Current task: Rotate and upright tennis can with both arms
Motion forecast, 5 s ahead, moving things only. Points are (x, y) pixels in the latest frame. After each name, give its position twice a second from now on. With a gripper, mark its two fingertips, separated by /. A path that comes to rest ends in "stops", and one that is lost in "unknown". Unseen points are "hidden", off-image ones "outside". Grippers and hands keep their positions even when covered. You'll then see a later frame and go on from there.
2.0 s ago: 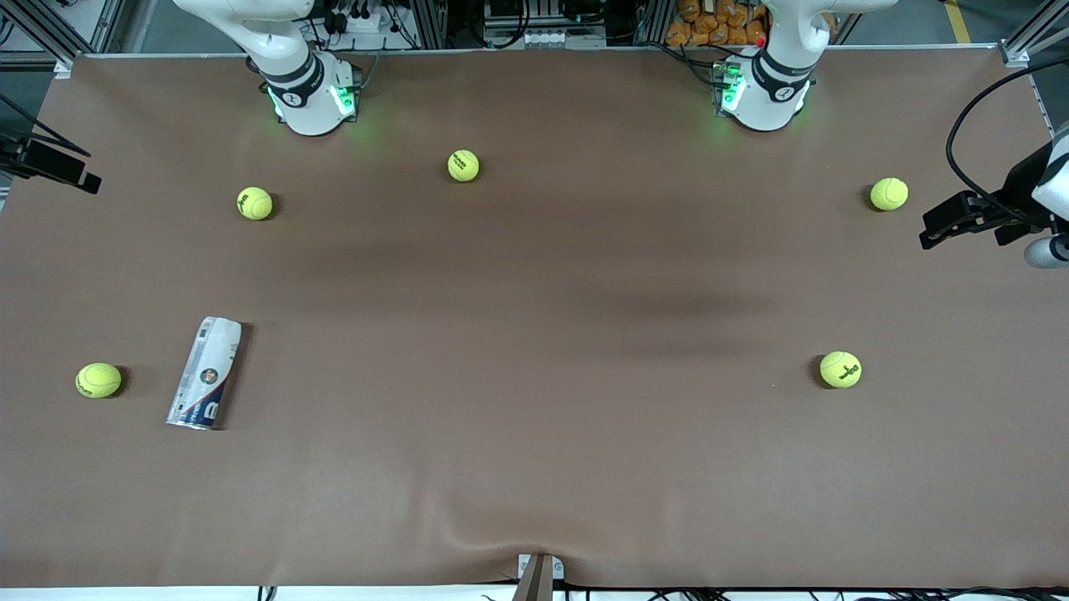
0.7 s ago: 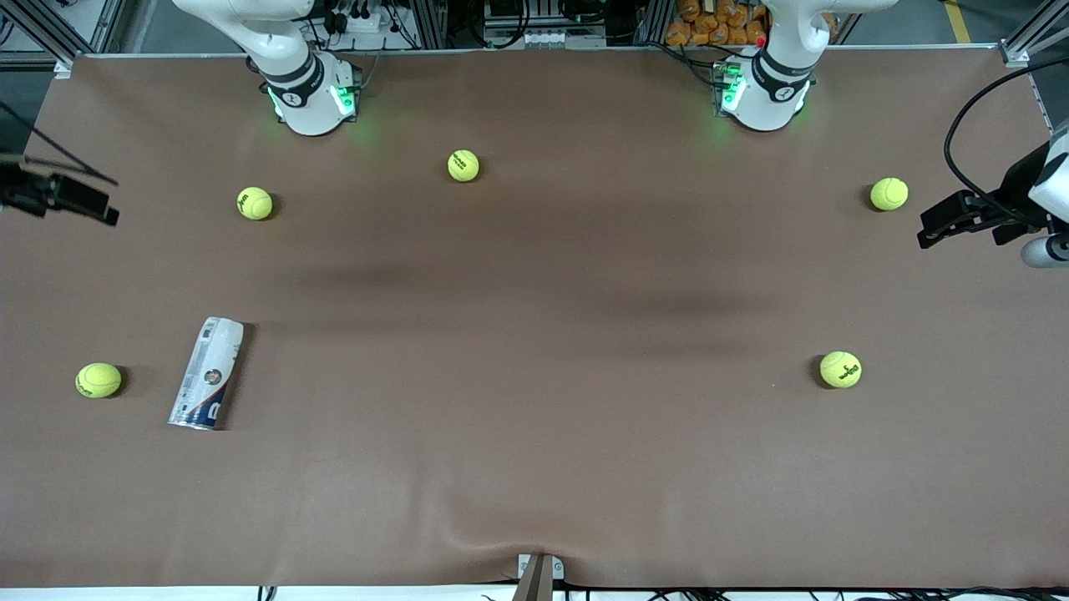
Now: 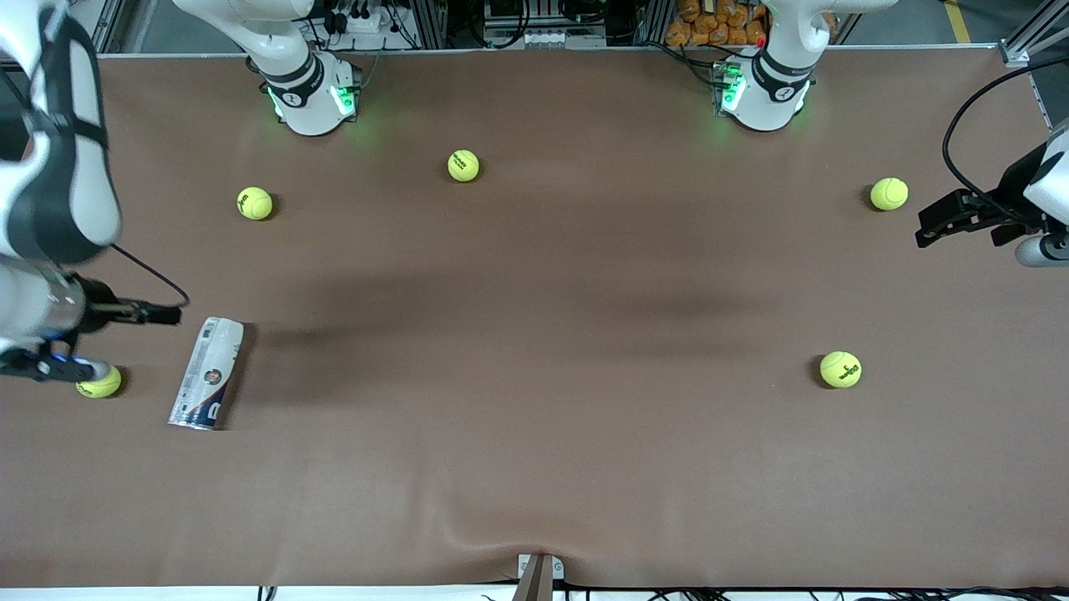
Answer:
white and blue tennis can: (207, 372) (207, 372) (209, 371) (209, 369) (208, 369) (207, 369) (207, 369) (207, 369) (208, 375) (211, 381) (268, 386)
robot's right gripper: (121, 311)/(177, 317) (154, 363)/(202, 368) (184, 371)/(226, 377) (188, 369)/(230, 371) (187, 369)/(229, 365) (188, 368)/(229, 364) (194, 368)/(229, 365) (196, 368)/(227, 365) (197, 372)/(228, 369) (194, 381)/(228, 374) (227, 391)/(261, 374)

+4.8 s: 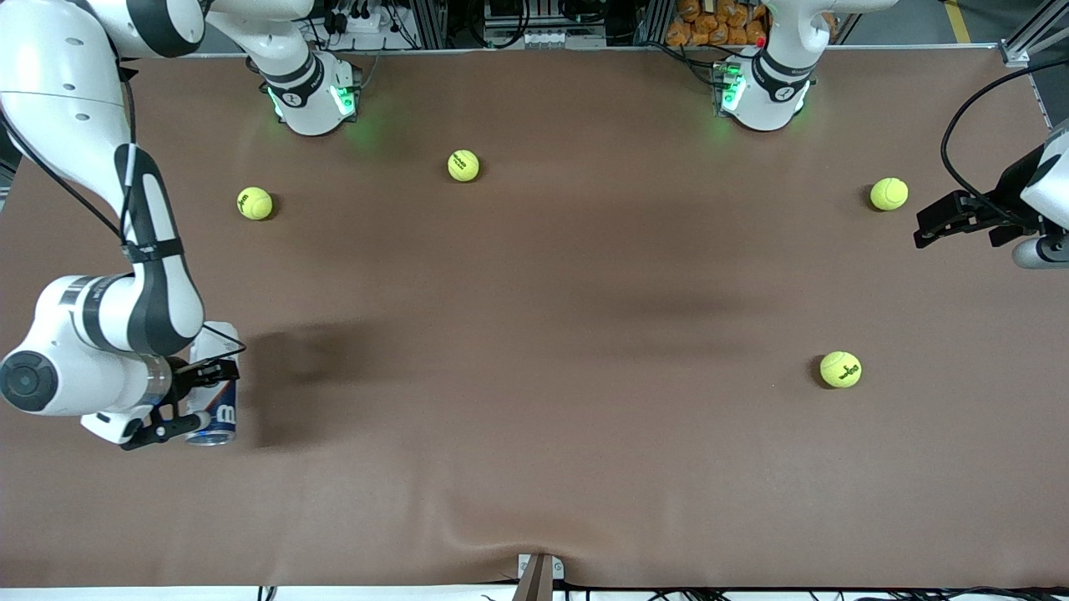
white and blue tennis can: (212, 384) (336, 389) (468, 346) (493, 348) (498, 354) stops
robot's left gripper: (919, 243)/(989, 240) (918, 243)/(988, 240) (916, 240)/(985, 238) (907, 240)/(976, 239) (902, 242)/(969, 241) (879, 245)/(941, 245) (836, 252)/(889, 255) (780, 264)/(821, 269) (722, 284)/(754, 291) (661, 308)/(683, 317) (623, 325)/(634, 335)
robot's right gripper: (198, 385)/(233, 374) (315, 396)/(345, 369) (457, 360)/(472, 327) (489, 367)/(493, 334) (496, 374)/(495, 338) (500, 376)/(498, 336) (509, 360)/(507, 319) (454, 348)/(472, 302) (295, 354)/(343, 314) (118, 299)/(184, 279) (17, 203)/(92, 199)

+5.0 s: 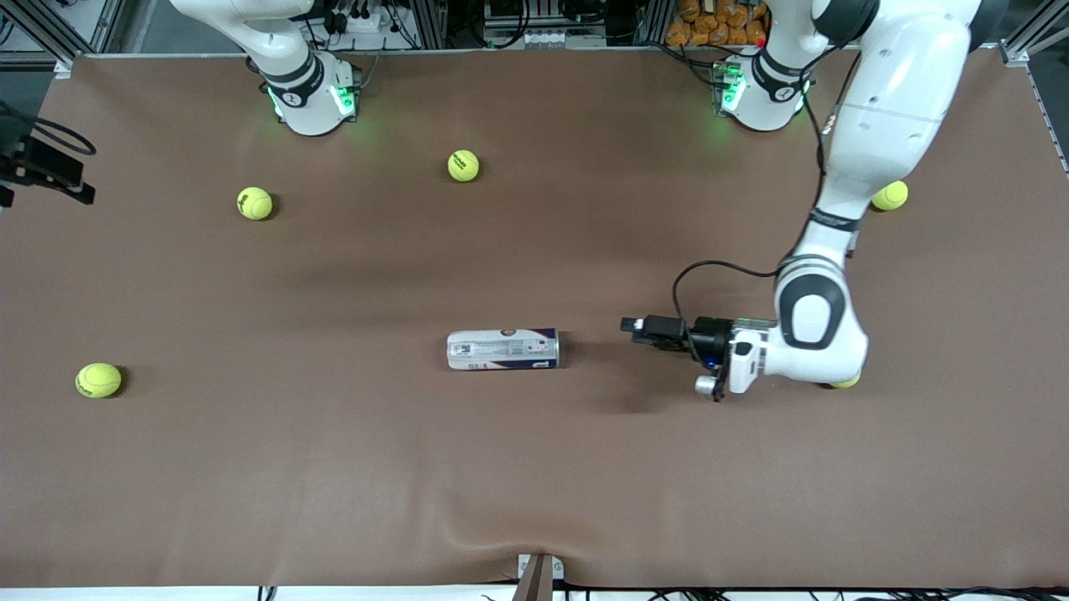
white and blue tennis can: (503, 349) (503, 349) (503, 349) (503, 349) (503, 351) (503, 357) (509, 350) (531, 344) (548, 326) (563, 283) (552, 258)
robot's left gripper: (622, 325)/(633, 335) (574, 335)/(583, 342) (560, 339)/(571, 345) (547, 341)/(557, 347) (540, 341)/(544, 343) (540, 350)/(541, 351) (542, 346)/(543, 347) (553, 341)/(555, 341) (554, 318)/(557, 318) (556, 270)/(559, 270) (535, 247)/(537, 247)
robot's right gripper: (17, 202)/(92, 199) (9, 188)/(81, 188) (11, 176)/(81, 184) outside/(57, 183) outside/(61, 182) (6, 175)/(79, 181) outside/(66, 182) outside/(65, 182) outside/(55, 173) stops

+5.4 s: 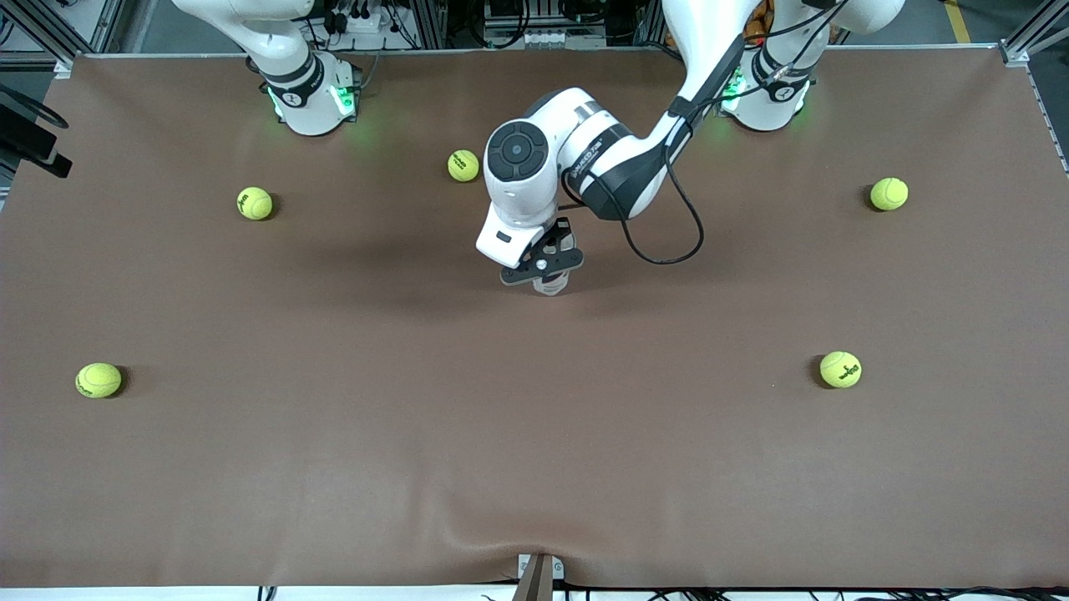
robot's left gripper: (532, 251)/(534, 250) (523, 256)/(546, 249) (505, 255)/(554, 241) (555, 284)/(607, 266) (636, 327)/(689, 307) (725, 349)/(779, 332) (826, 339)/(882, 325) (840, 254)/(903, 243) (861, 193)/(926, 184) (887, 234)/(951, 224) (906, 239)/(973, 233)

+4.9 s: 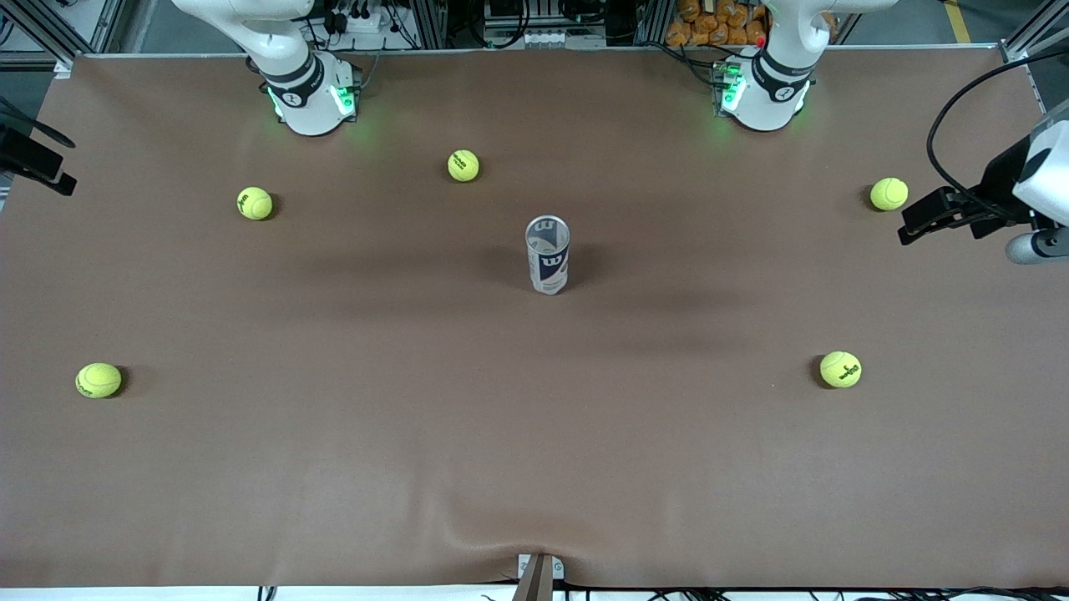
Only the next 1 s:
robot's left gripper: (903, 240)/(970, 233) (929, 240)/(996, 233) (928, 239)/(996, 232)

